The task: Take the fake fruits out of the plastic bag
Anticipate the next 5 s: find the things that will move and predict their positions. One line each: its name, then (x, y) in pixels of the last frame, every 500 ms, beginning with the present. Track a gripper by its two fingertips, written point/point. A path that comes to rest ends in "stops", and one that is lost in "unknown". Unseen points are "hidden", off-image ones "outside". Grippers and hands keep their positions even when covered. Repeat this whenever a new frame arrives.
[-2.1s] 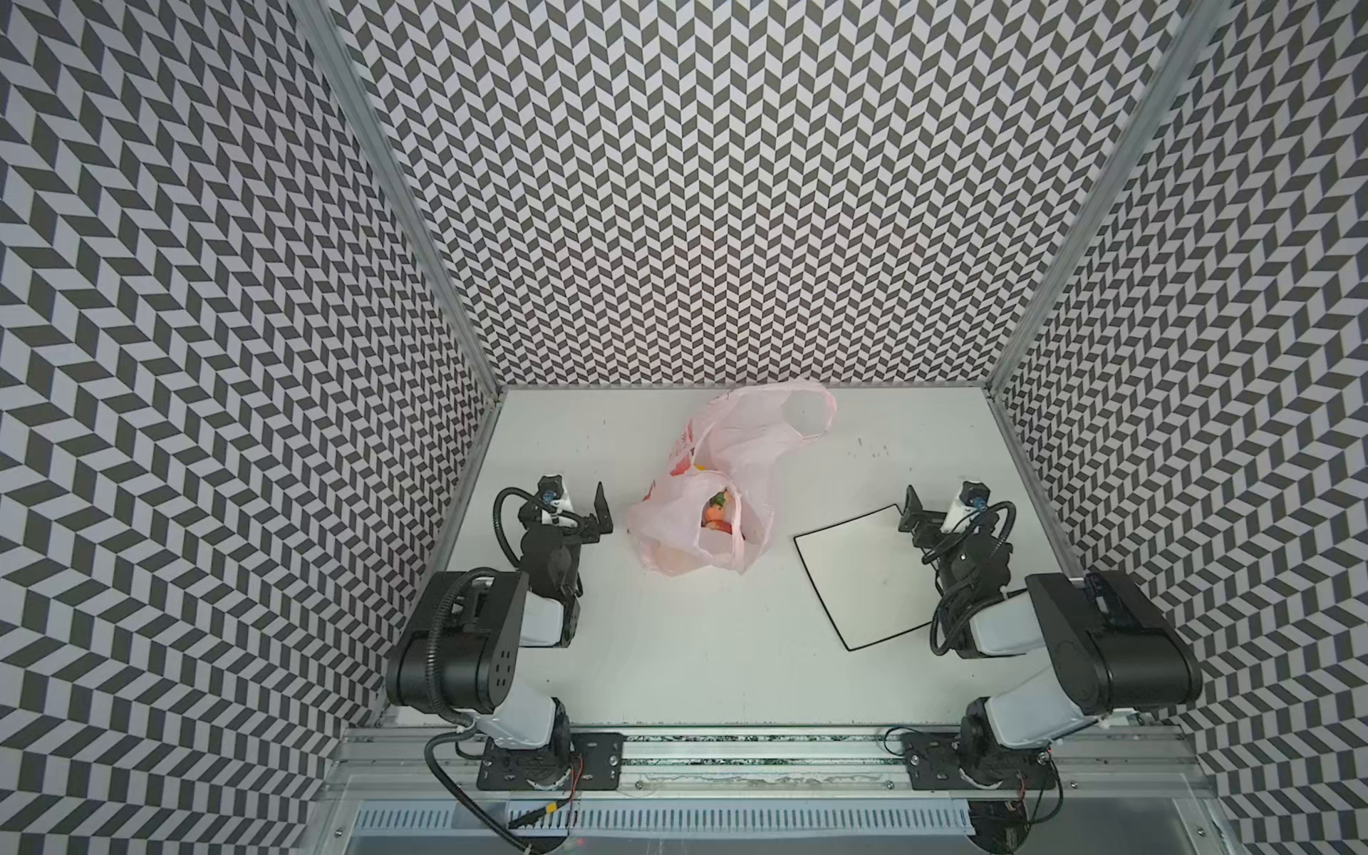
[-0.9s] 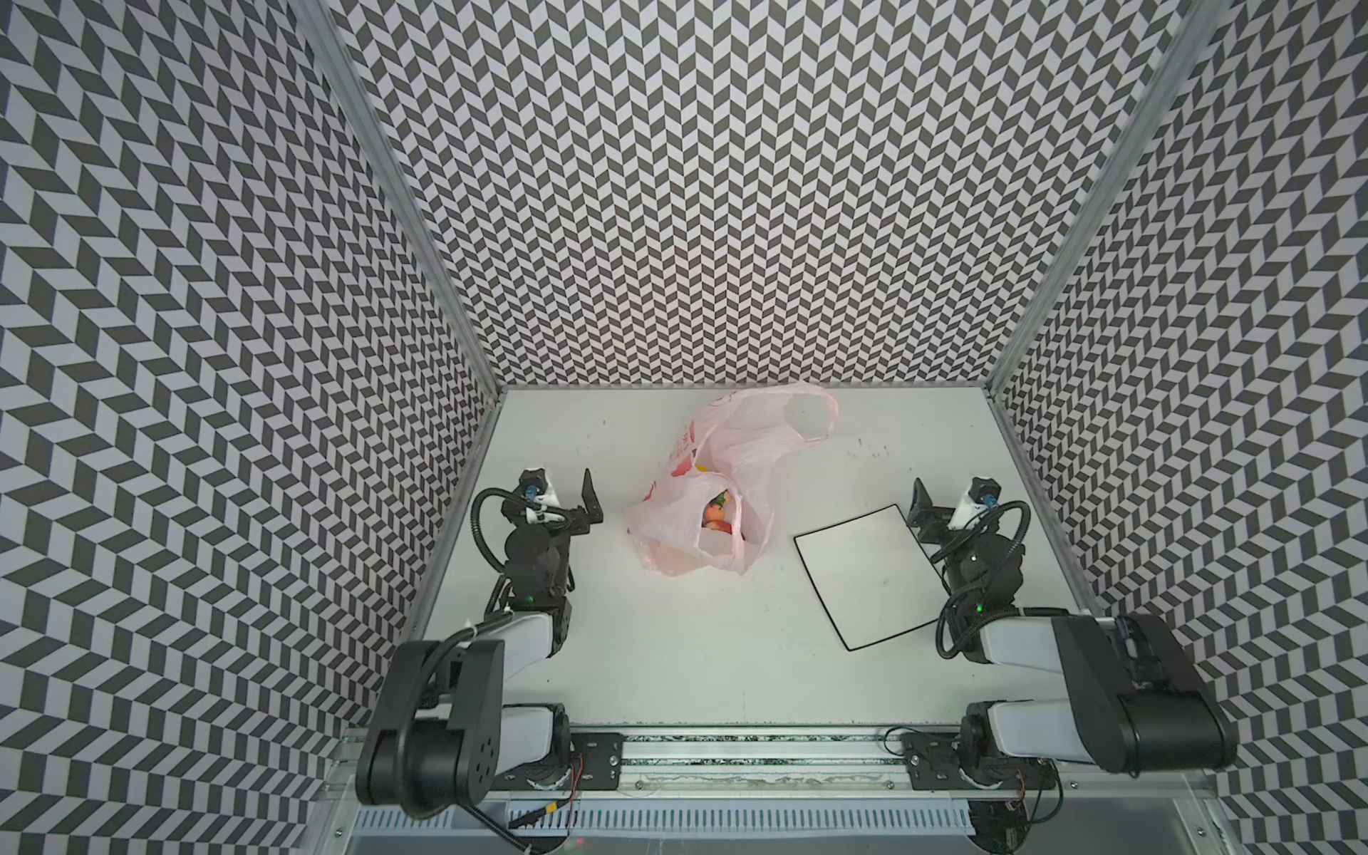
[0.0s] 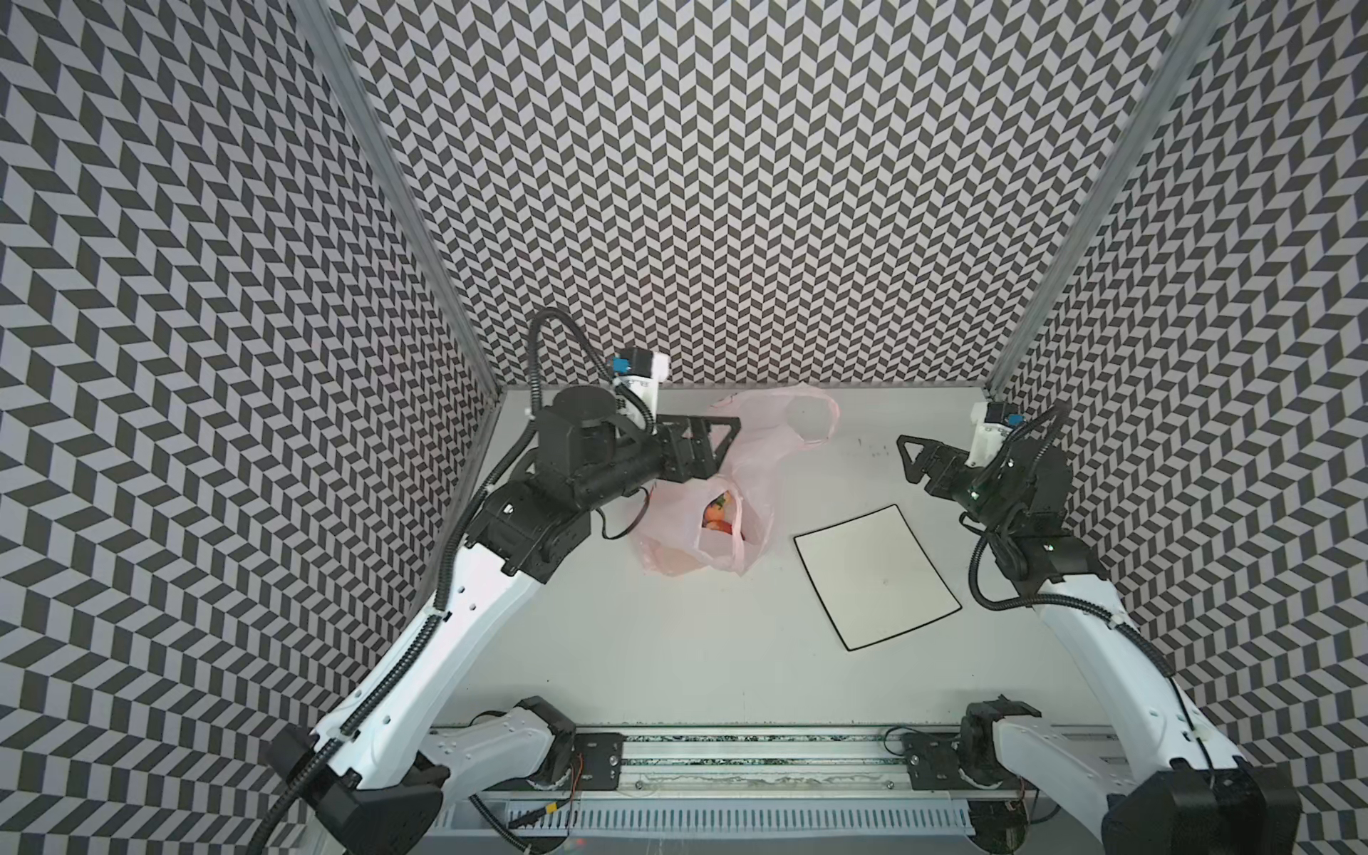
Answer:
pink plastic bag: (722, 479) (722, 479) (732, 477) (728, 488) (729, 505) (718, 509) (708, 512) (701, 528) (705, 528) (709, 523) (727, 511)
red strawberry with green leaves: (722, 526) hidden (722, 526) (722, 533) (714, 540) (714, 545) (714, 545) hidden (714, 558) (714, 554) (708, 528)
robot's left gripper: (691, 421)/(739, 424) (730, 524)/(775, 529) (699, 526)/(701, 526) (672, 532)/(674, 531) (638, 539)/(640, 538) (633, 556)/(635, 555) (624, 566)/(626, 566) (629, 588)/(631, 587) (632, 591)/(634, 590) (633, 591)/(635, 590) (651, 591)/(653, 591)
robot's right gripper: (899, 440)/(936, 451) (898, 444)/(933, 456) (807, 452)/(833, 445) (696, 499)/(716, 483) (719, 557)/(742, 544) (682, 511)/(705, 501) (671, 523)/(699, 513) (695, 566)/(727, 549) (692, 547)/(720, 534) (696, 536)/(715, 528) (694, 508)/(712, 503)

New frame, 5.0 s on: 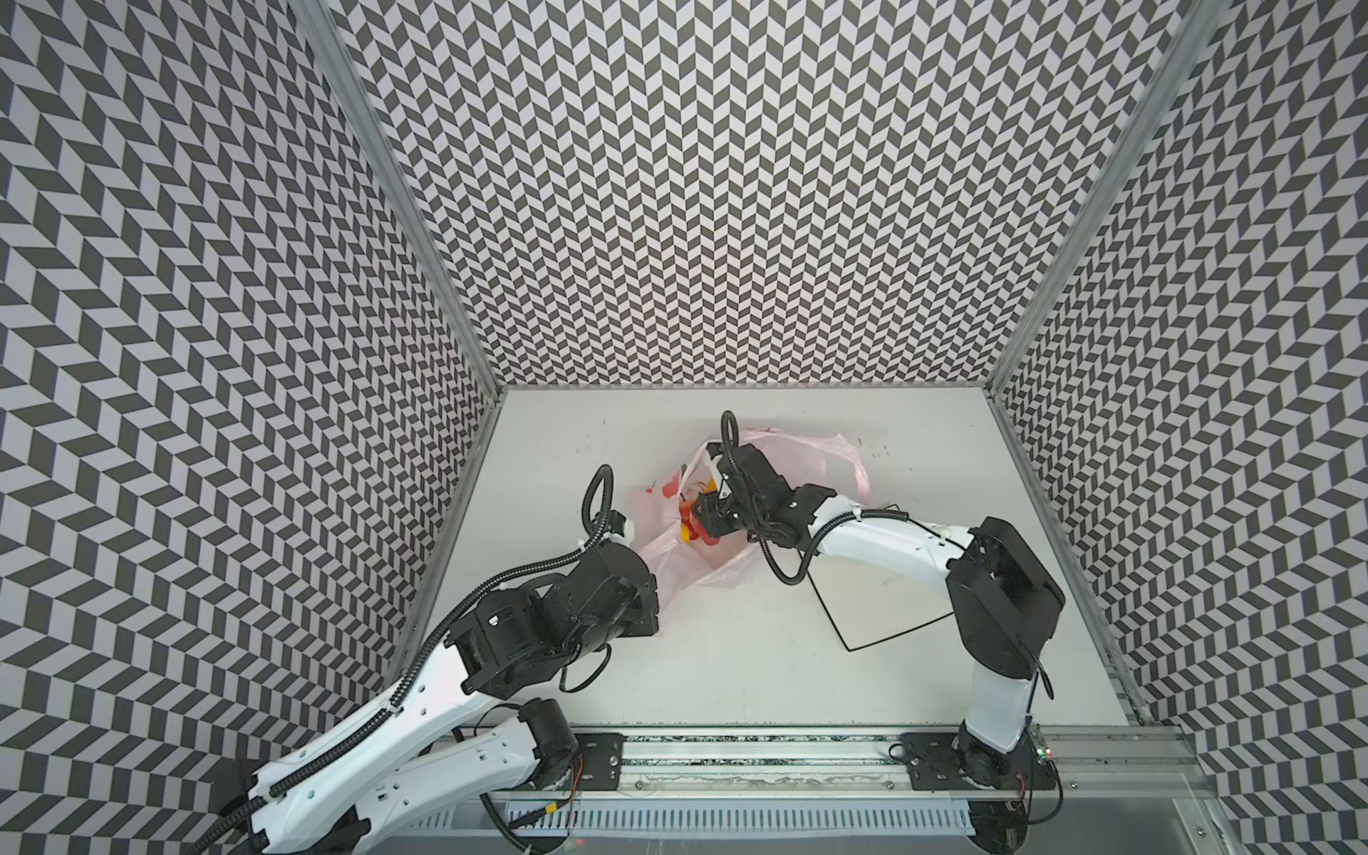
red strawberry with green leaves: (708, 528) (697, 507) (791, 485) (873, 495) (891, 541) (885, 549) (889, 558) (889, 558) hidden hidden (889, 558)
robot's left gripper: (651, 591)/(653, 591) (645, 565)/(647, 565) (646, 528)/(648, 527) (652, 527)/(654, 526) (653, 526)/(654, 526) (655, 524)/(657, 523) (656, 527)/(658, 527) (649, 538)/(651, 537) stops
robot's right gripper: (694, 508)/(712, 503) (678, 494)/(693, 486) (739, 497)/(755, 485) (947, 450)/(968, 458) (886, 526)/(901, 533) (870, 527)/(902, 540) (888, 460)/(918, 468) (706, 526)/(730, 512) (682, 510)/(709, 505) (671, 512)/(700, 507) (667, 517)/(693, 511)

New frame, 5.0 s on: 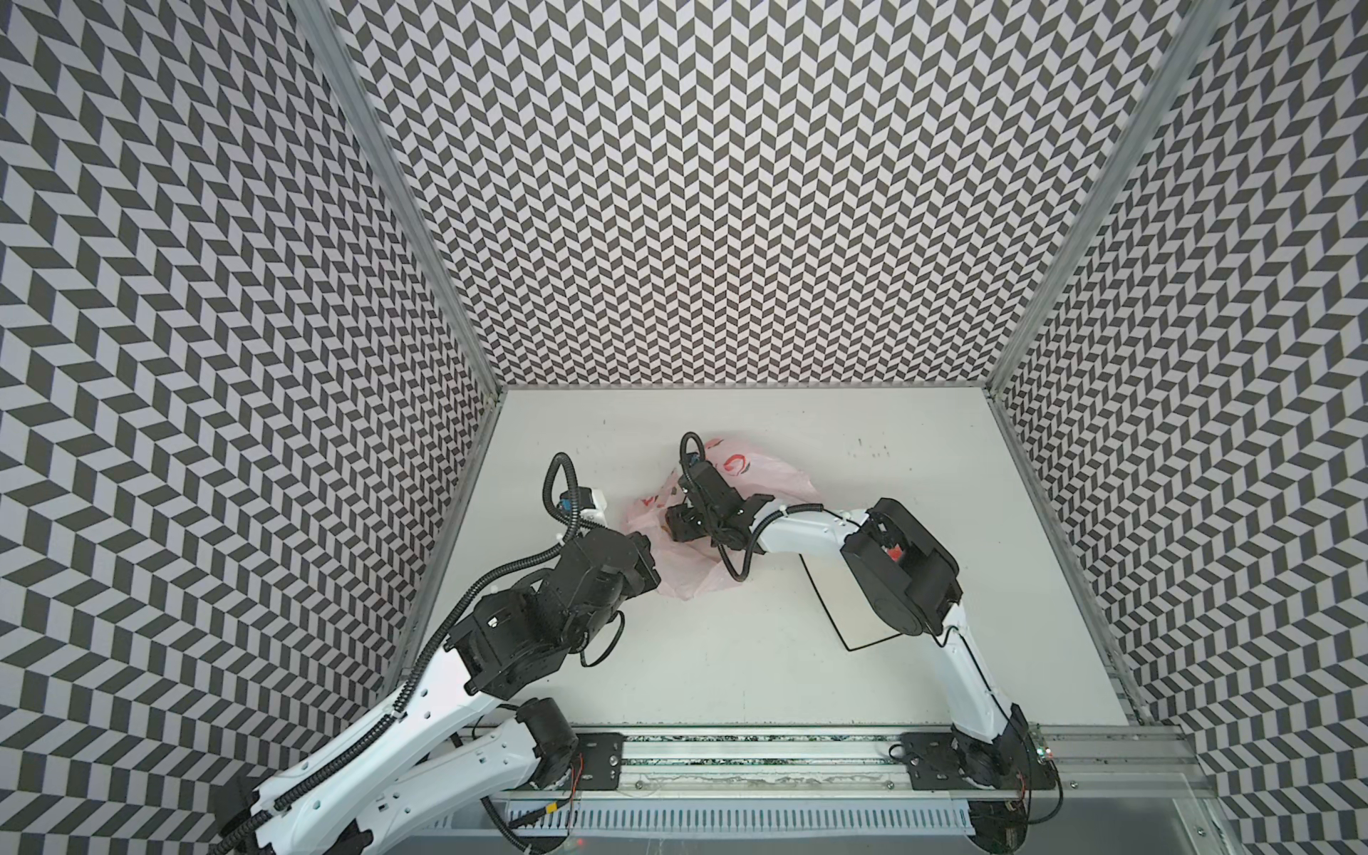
red and yellow fruit: hidden hidden (690, 511) (729, 519) (853, 542) (864, 565) (851, 566) (851, 566) hidden hidden (851, 566)
robot's right gripper: (668, 517)/(693, 511) (669, 510)/(690, 505) (677, 515)/(697, 506) (714, 519)/(733, 507) (876, 521)/(902, 525) (848, 563)/(870, 567) (830, 556)/(859, 558) (835, 539)/(869, 542) (876, 480)/(904, 482) (713, 514)/(732, 499) (673, 533)/(700, 527)

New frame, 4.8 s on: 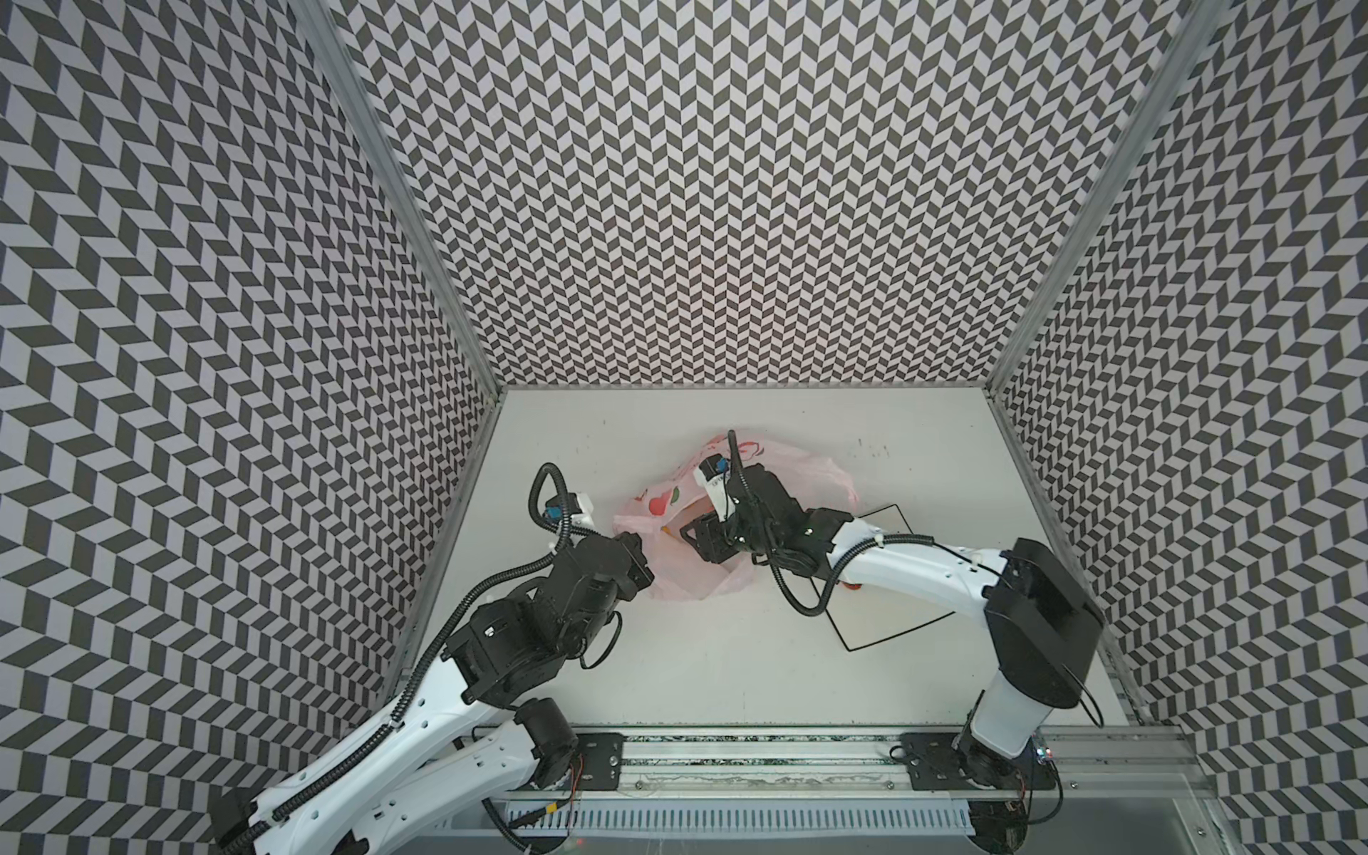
pink plastic bag: (725, 515) (713, 515) (703, 517) (695, 523) (692, 528) (697, 532) (697, 532) (697, 532) (700, 532) stops
yellow pear: hidden (678, 502) hidden hidden (648, 560) hidden hidden hidden hidden (690, 511) (731, 526)
robot's left gripper: (637, 539)/(639, 538) (624, 552)/(626, 551) (621, 552)/(623, 551) (613, 556)/(615, 555) (608, 561)/(609, 560) (591, 572)/(593, 571) (599, 568)/(601, 567) (605, 564)/(607, 563) stops
robot's right gripper: (683, 531)/(704, 520) (655, 525)/(685, 521) (642, 541)/(676, 534) (636, 556)/(670, 540) (642, 582)/(674, 557) (673, 534)/(716, 511) (675, 532)/(709, 520) (669, 537)/(704, 533) (669, 547)/(698, 544) (674, 524)/(700, 515) (684, 557)/(699, 531)

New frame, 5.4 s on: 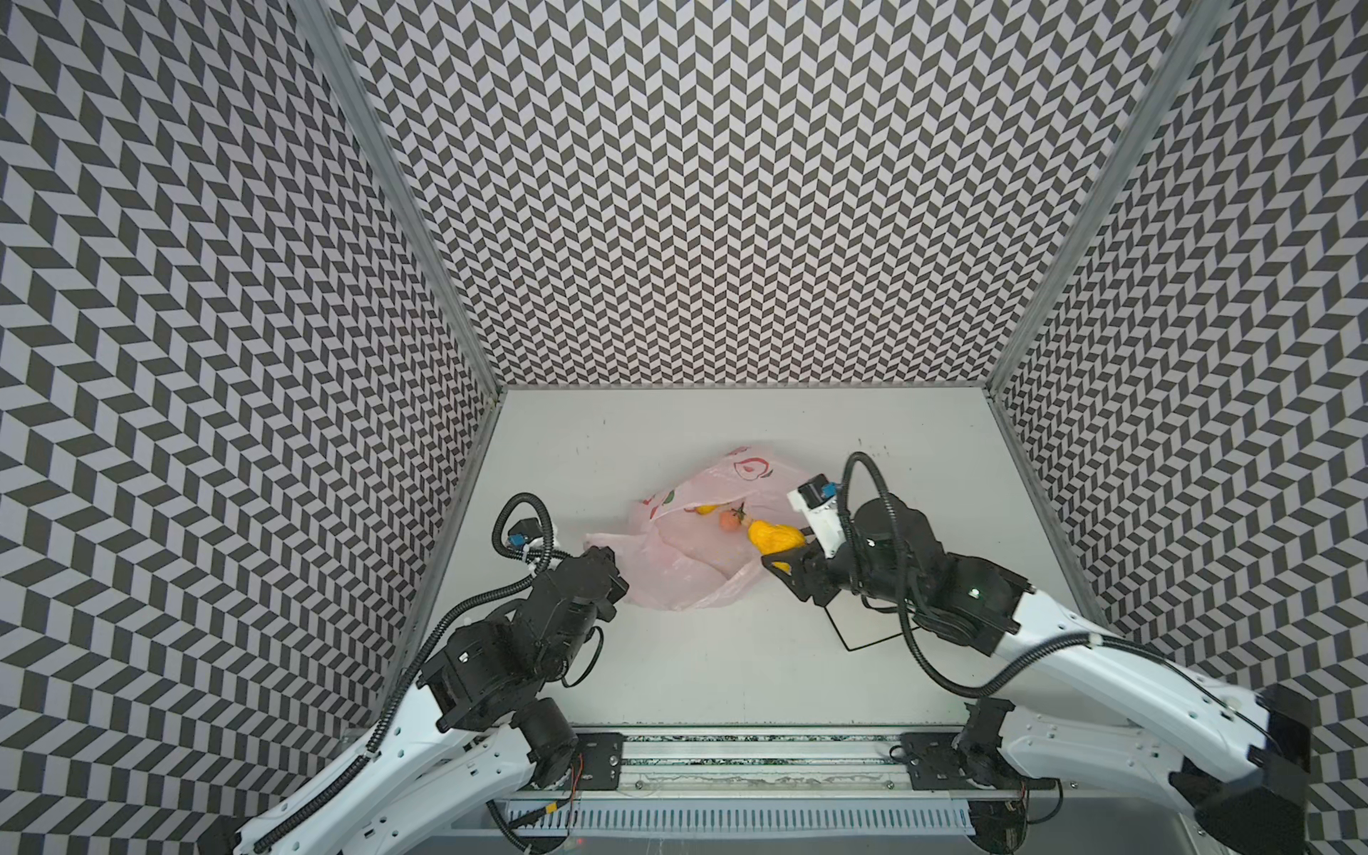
pink plastic bag: (710, 532) (716, 532) (721, 532) (722, 532) (716, 532) (717, 531) (724, 529) (731, 515) stops
yellow pear: (776, 543) (872, 559) hidden (913, 588) stops
robot's left gripper: (610, 553)/(611, 552) (610, 556)/(611, 554) (614, 557)/(615, 556) (620, 554)/(622, 553) (626, 551)/(627, 550) (626, 554)/(627, 554) (639, 554)/(640, 553) (646, 549)/(648, 549) stops
robot's right gripper: (764, 559)/(787, 540) (891, 571)/(921, 586) (899, 578)/(929, 604) (917, 529)/(950, 554) (736, 511)/(761, 499) (704, 553)/(735, 535) (730, 571)/(767, 556) (724, 513)/(760, 508) (728, 515)/(746, 511) (698, 515)/(707, 509) (723, 495)/(748, 491)

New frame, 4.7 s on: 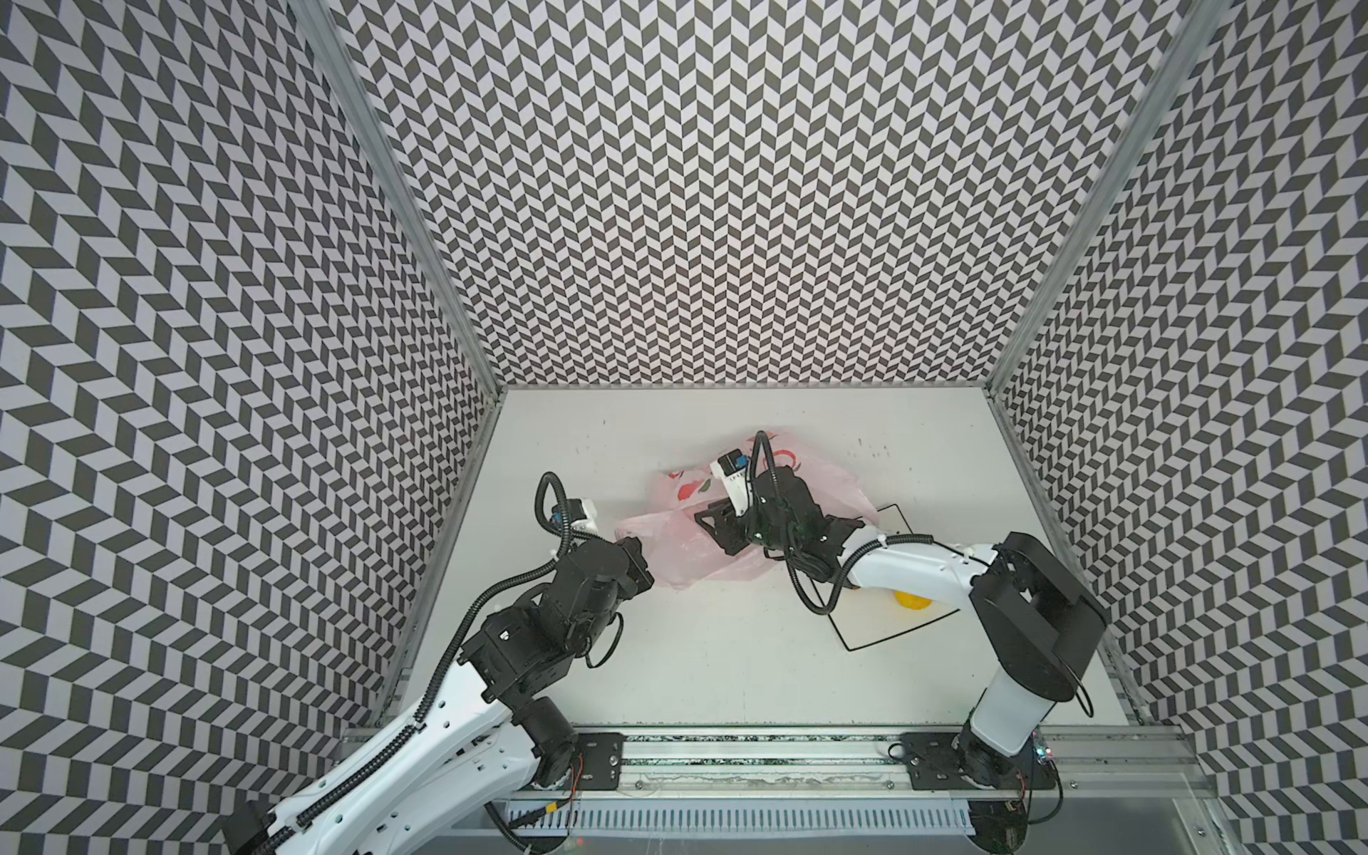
small peach with green leaves: hidden hidden hidden hidden (701, 498) (760, 549) hidden hidden hidden (855, 603) (855, 603)
robot's right gripper: (696, 516)/(708, 509) (728, 485)/(758, 486) (730, 473)/(755, 480) (712, 483)/(725, 484) (686, 493)/(697, 490) (735, 556)/(744, 549) (835, 581)/(849, 580) (850, 579)/(865, 582) (844, 581)/(870, 586) (845, 532)/(870, 535) (731, 504)/(750, 500)

